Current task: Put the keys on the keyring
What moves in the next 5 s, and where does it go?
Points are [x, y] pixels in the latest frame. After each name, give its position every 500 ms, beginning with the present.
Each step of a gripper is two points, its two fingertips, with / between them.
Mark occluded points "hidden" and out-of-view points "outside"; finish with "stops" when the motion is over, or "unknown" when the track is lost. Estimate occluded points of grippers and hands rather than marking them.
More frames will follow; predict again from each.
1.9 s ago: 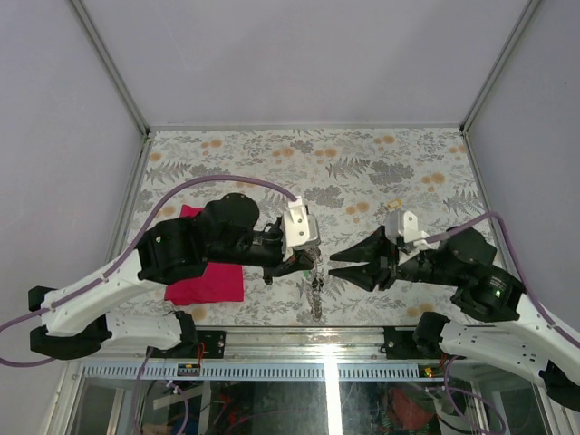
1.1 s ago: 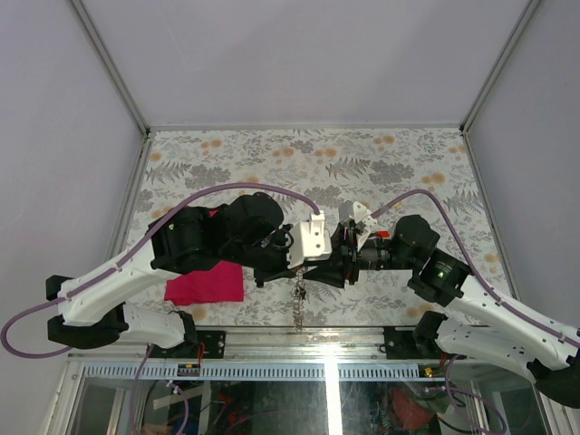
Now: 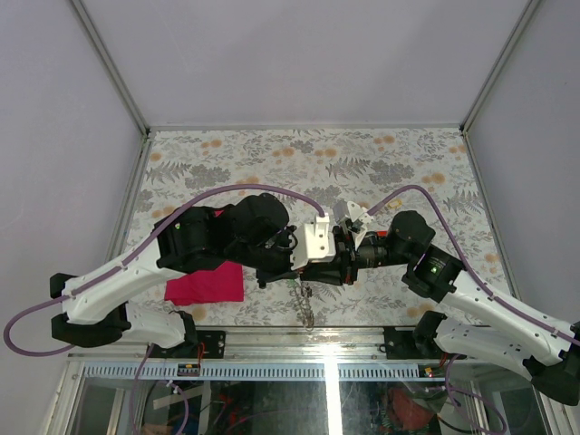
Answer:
large metal keyring with tagged keys: [303, 292] [301, 292] [303, 297] [307, 302] [312, 302] [315, 303] [315, 302] [315, 295] [315, 294] [319, 294] [321, 292]
robot's left gripper: [298, 274]/[298, 275] [298, 272]/[299, 276] [299, 268]/[300, 279] [307, 269]/[306, 284] [315, 276]/[314, 290] [312, 277]/[311, 288] [311, 283]/[311, 284] [315, 279]/[315, 279] [314, 269]/[314, 277] [320, 261]/[320, 276] [323, 270]/[323, 272]
robot's right gripper: [300, 276]/[300, 271] [302, 274]/[302, 274] [311, 277]/[311, 277] [312, 279]/[312, 279] [313, 281]/[313, 281] [317, 282]/[317, 282] [318, 281]/[318, 281] [320, 273]/[320, 273] stops

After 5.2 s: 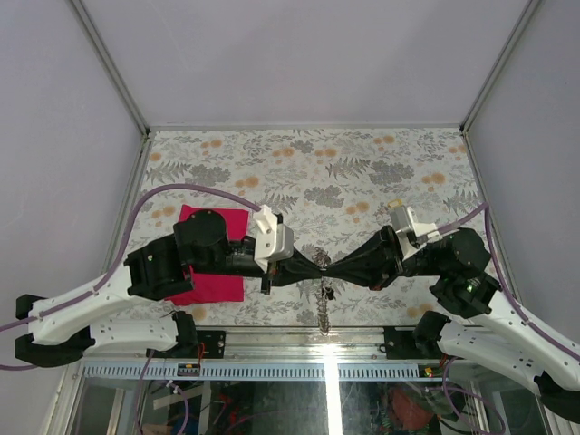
large metal keyring with tagged keys: [322, 291] [313, 287] [297, 287] [299, 288] [301, 290] [306, 292] [310, 298] [310, 301] [312, 300] [318, 301] [318, 298]
robot's left gripper: [324, 271]/[324, 272] [316, 272]/[317, 273] [302, 275]/[302, 275] [303, 275]/[303, 276] [302, 275]/[302, 275] [303, 273]/[303, 275] [297, 268]/[298, 281] [309, 268]/[309, 285] [315, 276]/[314, 293] [314, 280]/[314, 289] [311, 281]/[311, 282]
robot's right gripper: [324, 270]/[323, 270] [324, 276]/[323, 262] [310, 277]/[309, 264] [304, 276]/[303, 268] [304, 275]/[303, 269] [305, 273]/[305, 273] [312, 274]/[312, 274] [314, 280]/[314, 280] [316, 280]/[316, 280] stops

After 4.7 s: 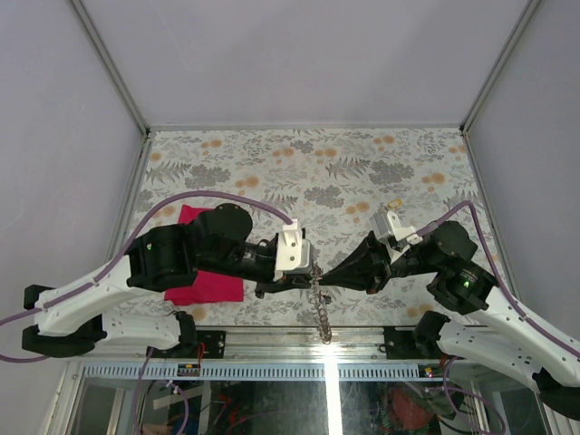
large metal keyring with tagged keys: [320, 301] [317, 295] [315, 278] [319, 281] [325, 284] [326, 284] [320, 285] [306, 289] [306, 291] [315, 293] [325, 288]
robot's left gripper: [313, 282]/[313, 285] [313, 273]/[313, 275] [316, 265]/[317, 271] [307, 247]/[310, 263] [322, 256]/[324, 268] [326, 264]/[326, 264] [325, 269]/[325, 270] [313, 275]/[313, 275] [311, 275]/[311, 275] [306, 267]/[307, 280] [308, 262]/[311, 278]
robot's right gripper: [319, 279]/[319, 279] [320, 269]/[320, 269] [324, 257]/[324, 257] [326, 258]/[326, 258] [325, 259]/[325, 259] [326, 260]/[326, 260] [327, 271]/[327, 260] [317, 278]/[316, 269] [312, 275]/[312, 274] [320, 272]/[320, 272] [320, 272]/[320, 272]

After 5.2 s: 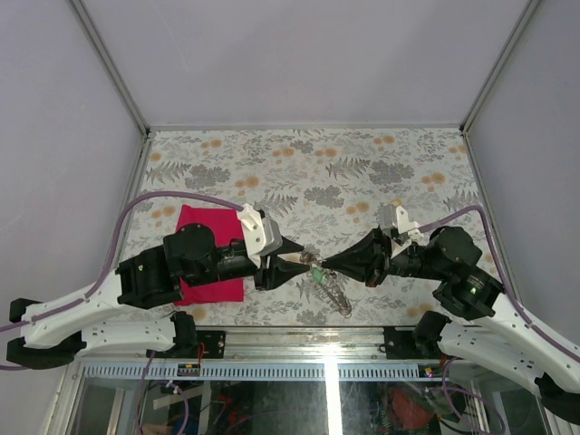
large metal keyring with tagged keys: [327, 282] [325, 270] [328, 264] [331, 267] [335, 267] [332, 267] [327, 267] [332, 268] [335, 277] [333, 279] [330, 279]
robot's left gripper: [306, 251]/[311, 266] [294, 233]/[311, 256] [291, 232]/[312, 251] [309, 238]/[327, 259] [319, 243]/[335, 260] [334, 252]/[344, 264] [332, 249]/[334, 253] [326, 247]/[326, 247] [325, 246]/[336, 262] [327, 250]/[338, 267] [332, 251]/[342, 266]
robot's right gripper: [323, 261]/[323, 261] [328, 245]/[328, 245] [335, 238]/[335, 238] [337, 241]/[337, 241] [337, 240]/[337, 240] [336, 243]/[336, 243] [337, 243]/[337, 243] [338, 244]/[338, 244] [338, 251]/[338, 251] [334, 248]/[334, 248] [331, 247]/[331, 247]

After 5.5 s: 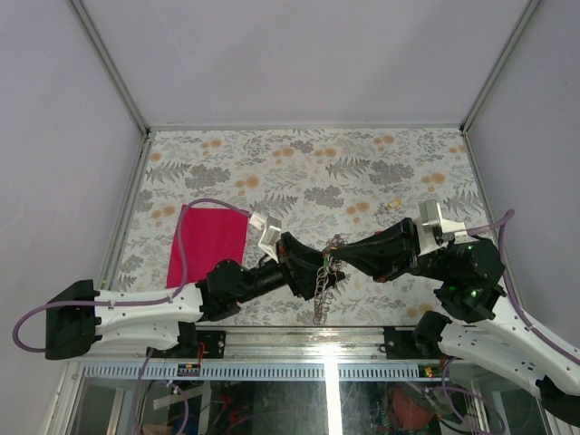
large metal keyring with tagged keys: [327, 278] [324, 275] [324, 277] [327, 283] [331, 284] [331, 283] [329, 284] [326, 282] [303, 272] [309, 248] [303, 243]
robot's left gripper: [340, 259]/[345, 271] [342, 262]/[343, 266] [335, 255]/[343, 270] [346, 264]/[353, 281] [347, 264]/[350, 276] [338, 255]/[345, 268] [345, 263]/[349, 271] [342, 263]/[346, 268] [323, 258]/[325, 260] [313, 235]/[316, 236] [291, 231]/[293, 232]
robot's right gripper: [331, 248]/[331, 248] [331, 251]/[331, 251] [334, 252]/[334, 252] [328, 261]/[328, 261] [331, 263]/[331, 263] [336, 259]/[336, 259] [332, 259]/[332, 259] [332, 261]/[332, 261] [348, 259]/[351, 242] [357, 234]/[372, 216] [373, 231]/[402, 212]

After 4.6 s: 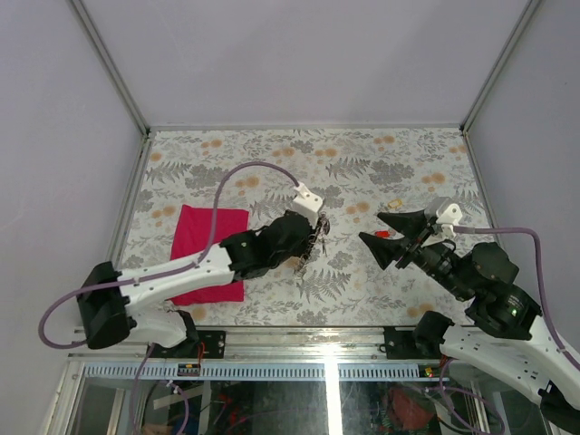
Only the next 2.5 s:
large metal keyring with tagged keys: [311, 245] [302, 243] [300, 245] [299, 248] stops
robot's left gripper: [311, 233]/[314, 234] [286, 232]/[288, 234] [281, 232]/[286, 237] [278, 225]/[292, 236] [244, 204]/[277, 210] [204, 222]/[236, 215]
robot's right gripper: [359, 232]/[377, 214] [378, 230]/[407, 211] [382, 232]/[413, 213] [388, 231]/[419, 214] [378, 231]/[411, 216] [375, 238]/[408, 229]

